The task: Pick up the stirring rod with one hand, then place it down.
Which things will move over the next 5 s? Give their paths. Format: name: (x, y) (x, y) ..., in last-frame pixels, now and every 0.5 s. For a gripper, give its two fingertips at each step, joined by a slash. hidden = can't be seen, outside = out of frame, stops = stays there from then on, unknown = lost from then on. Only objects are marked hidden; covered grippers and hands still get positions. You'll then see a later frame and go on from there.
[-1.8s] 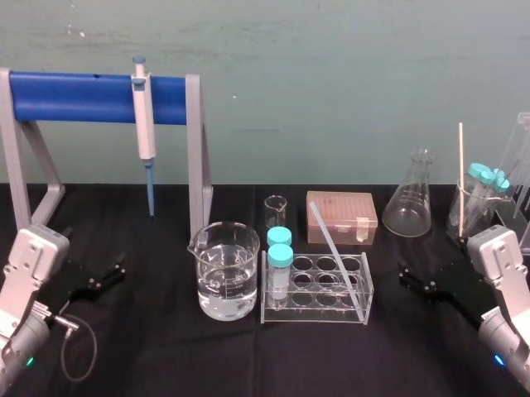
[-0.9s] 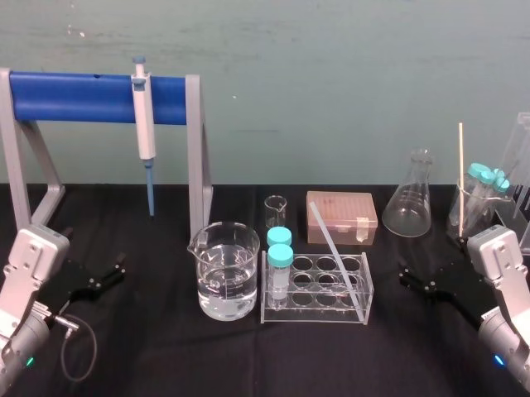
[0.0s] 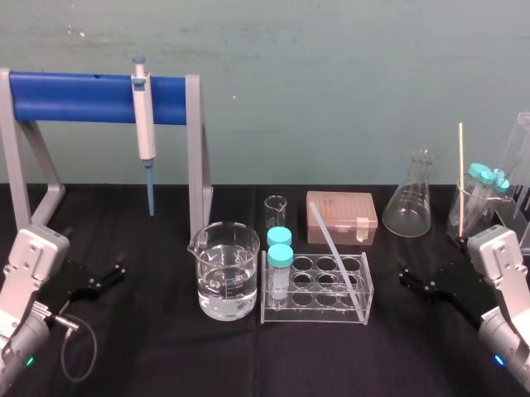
robot's right gripper: (397, 256)/(443, 233) (398, 254)/(443, 230) (378, 239)/(420, 209) (355, 238)/(391, 202) (345, 234)/(376, 198) (326, 232)/(353, 197) (305, 237)/(329, 205) (297, 239)/(320, 208) (298, 238)/(320, 209) (302, 231)/(315, 215) (311, 225)/(313, 222)

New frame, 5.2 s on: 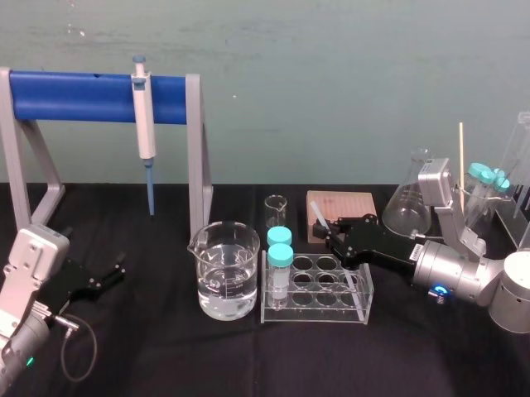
translucent white stirring rod: (341, 261) (343, 217) (349, 184) (371, 194) (377, 205) stops
robot's right gripper: (311, 225)/(313, 222) (319, 189)/(321, 186) (333, 136)/(336, 133) (358, 156)/(361, 153) (365, 168)/(369, 166) stops

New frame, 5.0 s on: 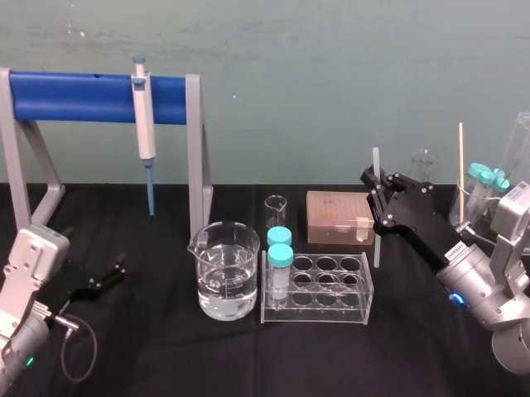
translucent white stirring rod: (378, 208) (371, 209) (359, 215) (352, 222) (349, 230) (346, 238) (343, 245) (343, 245) (340, 261) stops
robot's right gripper: (364, 168)/(368, 166) (357, 169)/(360, 166) (343, 176)/(346, 174) (338, 183)/(341, 181) (333, 193)/(336, 191) (328, 204)/(331, 202) (325, 207)/(328, 205) (325, 207)/(329, 203) (316, 210)/(334, 196) (310, 216)/(341, 191) (331, 191)/(369, 168)

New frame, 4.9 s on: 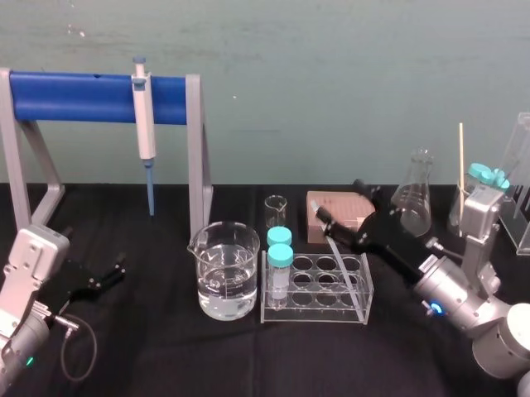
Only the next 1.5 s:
robot's right gripper: (318, 204)/(352, 180) (397, 179)/(442, 170) (410, 205)/(455, 203) (409, 203)/(454, 201)

